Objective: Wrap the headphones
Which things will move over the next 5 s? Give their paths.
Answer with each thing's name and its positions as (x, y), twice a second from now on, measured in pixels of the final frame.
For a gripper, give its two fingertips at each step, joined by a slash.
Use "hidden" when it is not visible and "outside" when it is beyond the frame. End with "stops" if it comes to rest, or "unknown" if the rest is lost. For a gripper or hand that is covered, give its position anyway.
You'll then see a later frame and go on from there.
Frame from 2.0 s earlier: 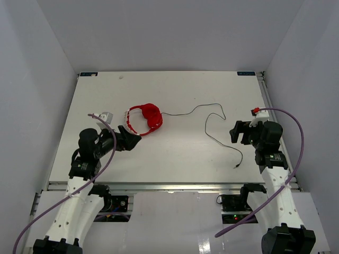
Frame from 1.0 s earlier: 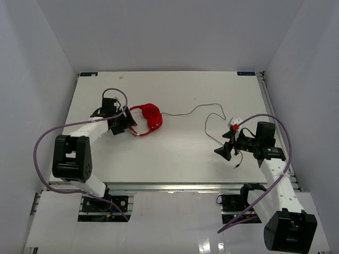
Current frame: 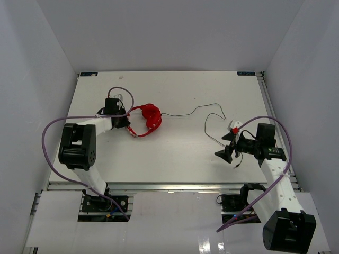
red wired headphones: (145, 120) (151, 123) (153, 128) (154, 121) (150, 106) (148, 89) (144, 69) (161, 96) (178, 116) (187, 137) (191, 147)
robot's left gripper: (128, 124)/(129, 124) (135, 121)/(136, 121) (138, 131)/(139, 131) (141, 126)/(142, 126) (143, 108)/(143, 108) (142, 92)/(143, 92) (135, 78)/(136, 78) (138, 99)/(139, 99) (161, 117)/(162, 117) (167, 134)/(167, 134) (172, 140)/(173, 140)
robot's right gripper: (214, 153)/(221, 138) (202, 151)/(204, 134) (184, 132)/(184, 112) (180, 136)/(179, 119) (171, 141)/(166, 127) (176, 153)/(175, 146) (180, 131)/(180, 131) (211, 127)/(211, 127) (196, 116)/(196, 115) (207, 108)/(207, 108) (205, 112)/(205, 111)

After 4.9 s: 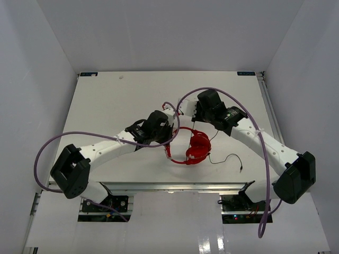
red wired headphones: (191, 147) (192, 149) (194, 146) (198, 129) (204, 107) (189, 93) (181, 84) (169, 75) (153, 73) (161, 94) (167, 106)
robot's left gripper: (171, 139)/(172, 139) (174, 138)/(175, 138) (175, 135)/(175, 135) (179, 117)/(179, 117) (182, 97)/(183, 97) (165, 89)/(166, 89) (155, 81)/(156, 81) (144, 76)/(145, 76) (130, 81)/(131, 81) (139, 100)/(139, 100) (148, 109)/(148, 109)
robot's right gripper: (205, 110)/(205, 110) (198, 119)/(198, 119) (195, 121)/(195, 120) (185, 125)/(185, 125) (179, 132)/(177, 128) (181, 140)/(179, 134) (181, 145)/(180, 140) (183, 145)/(183, 144) (193, 133)/(193, 133) (192, 131)/(192, 131) (194, 130)/(194, 130)

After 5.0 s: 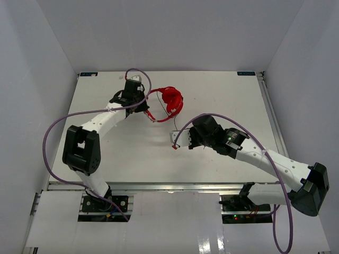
red wired headphones: (166, 104) (180, 136) (186, 139) (178, 124) (169, 110) (157, 97) (153, 92) (176, 114) (192, 137) (199, 145) (200, 144)
robot's left gripper: (147, 108)/(147, 107) (162, 133)/(163, 133) (170, 134)/(170, 134) (165, 124)/(166, 124) (158, 120)/(159, 119) (144, 107)/(144, 107) (143, 106)/(143, 106) (160, 119)/(160, 119) (174, 140)/(175, 140) (184, 142)/(185, 142) (180, 135)/(181, 135)
robot's right gripper: (194, 131)/(194, 131) (195, 119)/(195, 118) (197, 118)/(197, 118) (200, 118)/(200, 118) (204, 125)/(204, 125) (207, 135)/(207, 135) (197, 137)/(197, 137) (194, 131)/(194, 130) (196, 116)/(196, 116) (209, 111)/(209, 111) (208, 117)/(208, 116)

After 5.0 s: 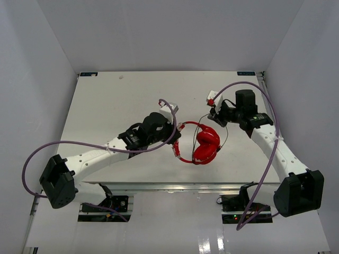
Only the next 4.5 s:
red wired headphones: (200, 143) (207, 117) (201, 110) (177, 89) (184, 94) (183, 115) (181, 127) stops
robot's left gripper: (180, 134)/(181, 134) (185, 106)/(185, 107) (175, 101)/(176, 101) (154, 91)/(155, 91) (163, 98)/(163, 97) (165, 118)/(166, 118) (163, 129)/(164, 129) (160, 129)/(170, 130) (156, 122)/(170, 123) (141, 129)/(155, 136)
robot's right gripper: (207, 117)/(207, 117) (194, 124)/(194, 122) (193, 129)/(193, 127) (196, 126)/(196, 126) (187, 127)/(188, 127) (193, 130)/(193, 130) (191, 134)/(191, 134) (187, 138)/(188, 124) (204, 134)/(210, 117) (220, 129)/(236, 120)

